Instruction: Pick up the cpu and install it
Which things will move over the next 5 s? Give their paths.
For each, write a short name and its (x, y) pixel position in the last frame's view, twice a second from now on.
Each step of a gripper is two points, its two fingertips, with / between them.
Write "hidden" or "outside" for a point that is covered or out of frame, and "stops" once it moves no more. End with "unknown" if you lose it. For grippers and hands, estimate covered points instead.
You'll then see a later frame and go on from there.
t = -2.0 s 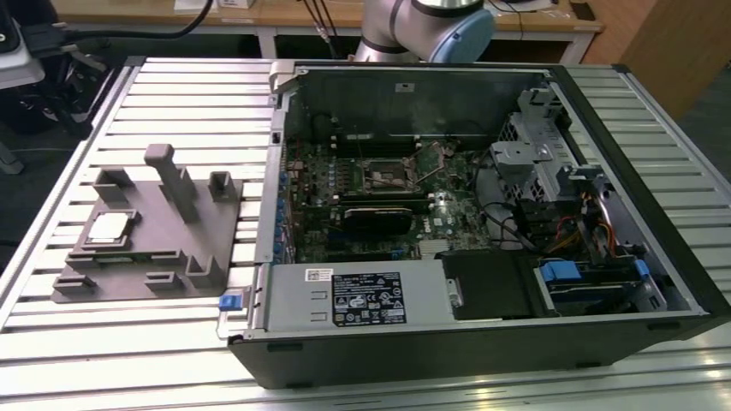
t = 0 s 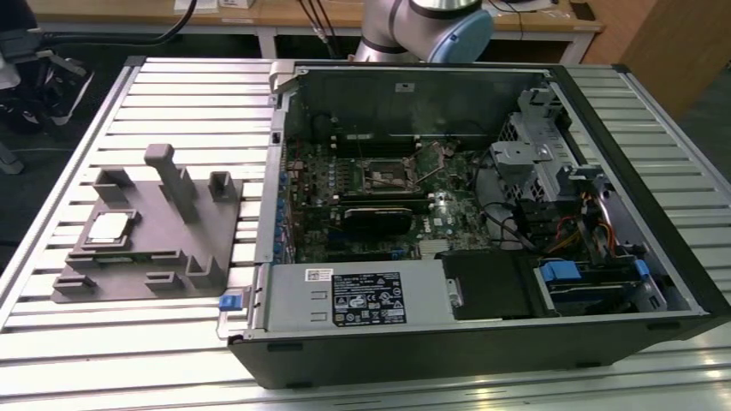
gripper: (75, 148)/(75, 148) (67, 149)/(67, 149) (64, 149)/(63, 149) (63, 149)/(62, 149) (63, 150)/(62, 150) (64, 152)/(63, 151) (66, 153)/(65, 153) (65, 156)/(65, 156) (65, 167)/(64, 167) (69, 172)/(68, 172) (71, 174)/(70, 174)

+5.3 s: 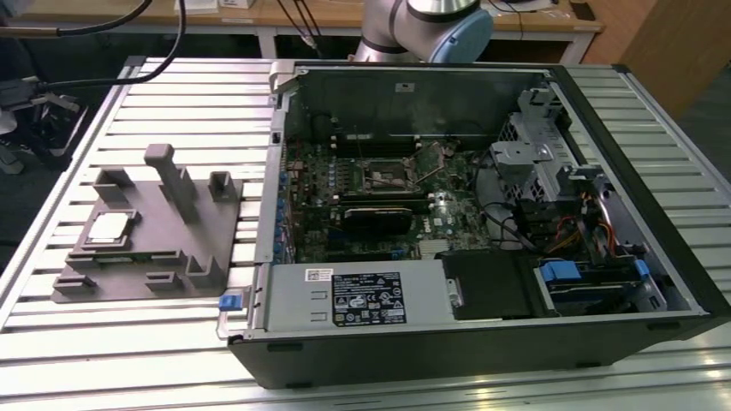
gripper: (72, 175)/(71, 175) (82, 179)/(66, 178) (94, 180)/(57, 178) (103, 180)/(52, 177) (110, 184)/(51, 180) (113, 189)/(54, 186) (116, 193)/(58, 191) (118, 196)/(60, 194) stops

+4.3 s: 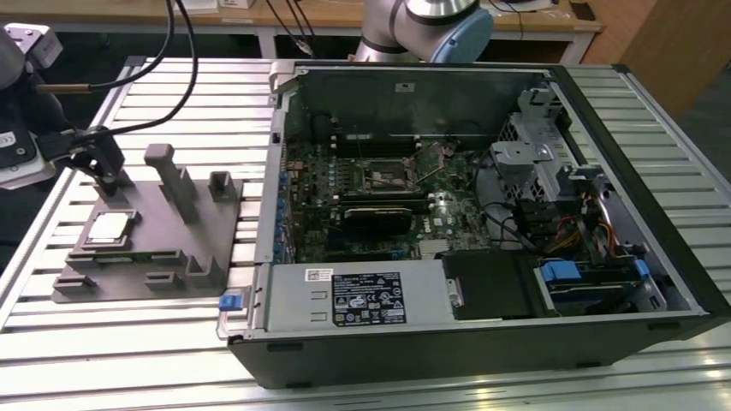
gripper: (119, 198)/(61, 196) (120, 199)/(63, 197) (122, 203)/(66, 201) (125, 208)/(69, 206) (126, 214)/(71, 212) (129, 217)/(74, 215) (132, 219)/(78, 218) (134, 222)/(81, 222) (137, 225)/(84, 225) stops

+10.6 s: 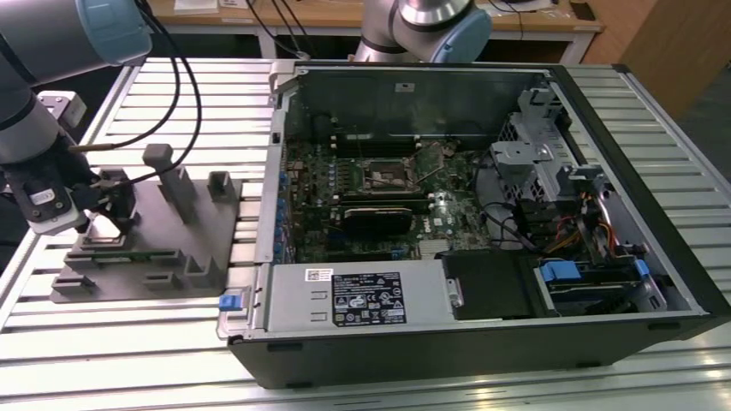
square silver CPU: (104, 226) (102, 224) (100, 223) (98, 221) (96, 218) (94, 216) (92, 214) (91, 213) stops
gripper: (132, 233)/(96, 233) (130, 233)/(99, 233) (128, 231)/(97, 231) (125, 227)/(93, 227) (122, 224)/(90, 224) (122, 223)/(90, 223) (121, 222)/(89, 222) stops

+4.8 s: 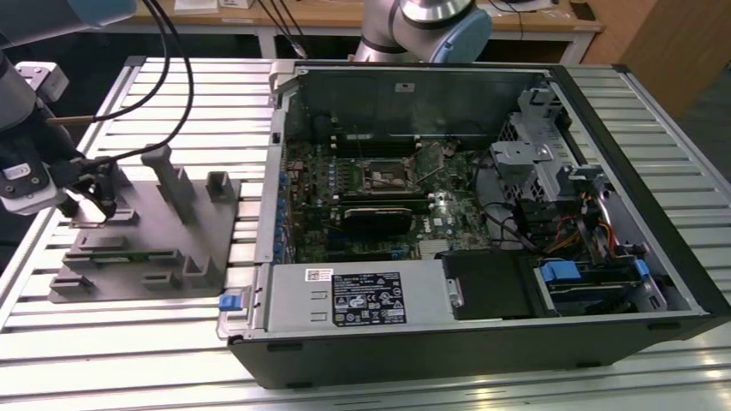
square silver CPU: (88, 210) (87, 209) (86, 209) (85, 208) (84, 207) (83, 206) (82, 205) (81, 203) (80, 202) stops
gripper: (118, 218)/(85, 218) (117, 218)/(85, 218) (117, 217)/(84, 217) (116, 216)/(83, 216) (115, 215)/(82, 215) (114, 214)/(81, 214) (113, 213)/(80, 213) (112, 211)/(79, 211) (111, 209)/(77, 210) stops

